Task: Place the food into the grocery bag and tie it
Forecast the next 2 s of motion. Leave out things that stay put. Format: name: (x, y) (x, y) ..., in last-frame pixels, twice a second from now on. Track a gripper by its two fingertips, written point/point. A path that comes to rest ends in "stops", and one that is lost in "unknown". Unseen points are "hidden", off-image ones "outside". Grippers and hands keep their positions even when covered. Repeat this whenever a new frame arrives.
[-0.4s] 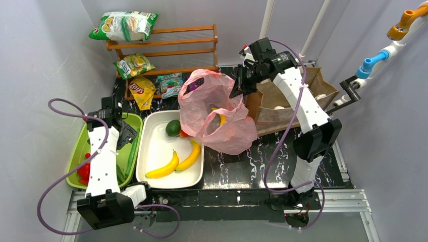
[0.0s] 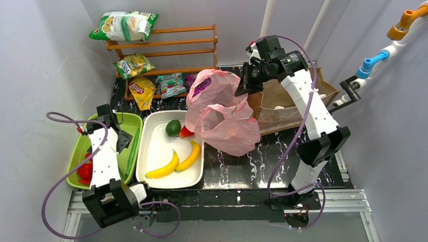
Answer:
long green cucumber: (133, 150) (133, 150) (133, 150) (133, 150) (121, 150)
robot's left gripper: (113, 165)/(125, 148) (109, 172)/(121, 156) (106, 167)/(119, 153) (108, 168)/(118, 158) (111, 162)/(114, 159)
robot's right gripper: (236, 94)/(236, 94) (239, 93)/(239, 93) (240, 93)/(240, 93) (242, 90)/(242, 90) (246, 88)/(246, 88)

